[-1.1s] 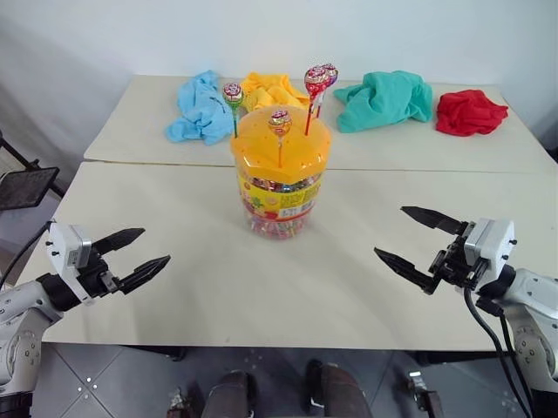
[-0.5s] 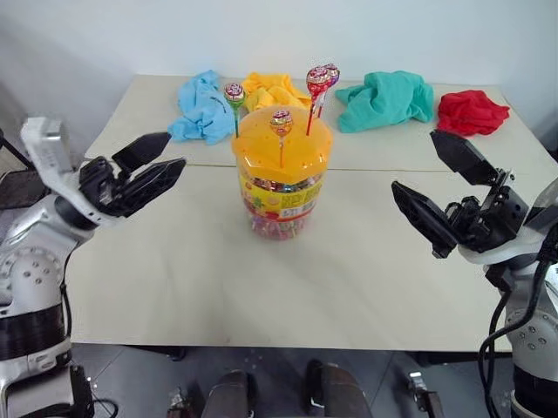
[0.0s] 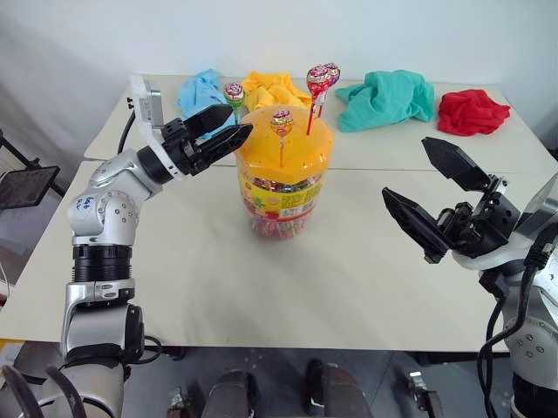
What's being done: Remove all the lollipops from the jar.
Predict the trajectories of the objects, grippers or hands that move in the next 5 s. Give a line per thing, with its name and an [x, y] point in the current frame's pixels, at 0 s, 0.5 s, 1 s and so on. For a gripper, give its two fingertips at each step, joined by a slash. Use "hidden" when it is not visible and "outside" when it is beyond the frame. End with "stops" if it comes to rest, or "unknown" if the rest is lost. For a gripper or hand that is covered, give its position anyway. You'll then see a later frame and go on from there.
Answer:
green lollipop: [235, 105] [221, 91] [139, 212] [153, 246] [172, 225] [164, 228] [160, 230] [158, 230] [155, 231] [148, 234] [144, 236]
orange lollipop: [282, 134] [286, 135] [264, 136] [280, 136] [279, 135] [265, 126] [227, 56] [193, 166] [159, 276] [153, 279] [146, 277]
red lollipop: [316, 94] [316, 96] [293, 96] [313, 96] [312, 95] [298, 95] [290, 96] [288, 95] [285, 94] [276, 94] [270, 94]
purple lollipop: [327, 87] [327, 85] [307, 86] [324, 87] [322, 87] [309, 86] [301, 85] [299, 84] [297, 84] [289, 83] [282, 82]
left gripper: [233, 108]/[253, 125] [234, 94]/[238, 96] [146, 214]/[149, 216] [146, 228]/[160, 239] [217, 137]/[225, 168] [286, 119]/[293, 145] [248, 47]/[253, 50] [193, 155]/[204, 161] [137, 262]/[155, 273] [133, 139]/[139, 160] [148, 142]/[154, 164]
right gripper: [422, 139]/[383, 189] [412, 145]/[373, 196] [332, 221]/[330, 284] [365, 210]/[355, 266] [428, 168]/[395, 218] [427, 179]/[391, 228] [395, 167]/[366, 228] [364, 186]/[347, 244] [332, 206]/[329, 260] [301, 90]/[275, 128] [260, 114]/[254, 125]

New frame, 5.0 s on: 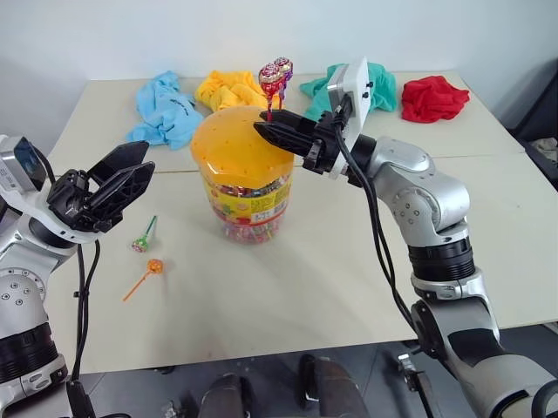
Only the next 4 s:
red lollipop: [270, 94] [357, 159] [408, 220] [404, 242] [401, 250] [398, 249] stops
purple lollipop: [282, 82] [282, 82] [282, 81] [281, 80] [277, 80] [292, 64] [376, 127] [438, 244] [415, 225]
left gripper: [148, 142]/[154, 164] [163, 173]/[167, 203] [163, 181]/[168, 211] [146, 162]/[153, 184] [147, 157]/[154, 175] [148, 152]/[155, 172] [168, 181]/[172, 207] [193, 227]/[196, 259] [189, 231]/[197, 260]
right gripper: [260, 114]/[254, 125] [349, 172]/[346, 176] [373, 179]/[367, 187] [313, 118]/[302, 134] [275, 92]/[263, 103] [287, 81]/[284, 86] [374, 138]/[371, 143] [449, 234]/[440, 248] [434, 188]/[413, 222]

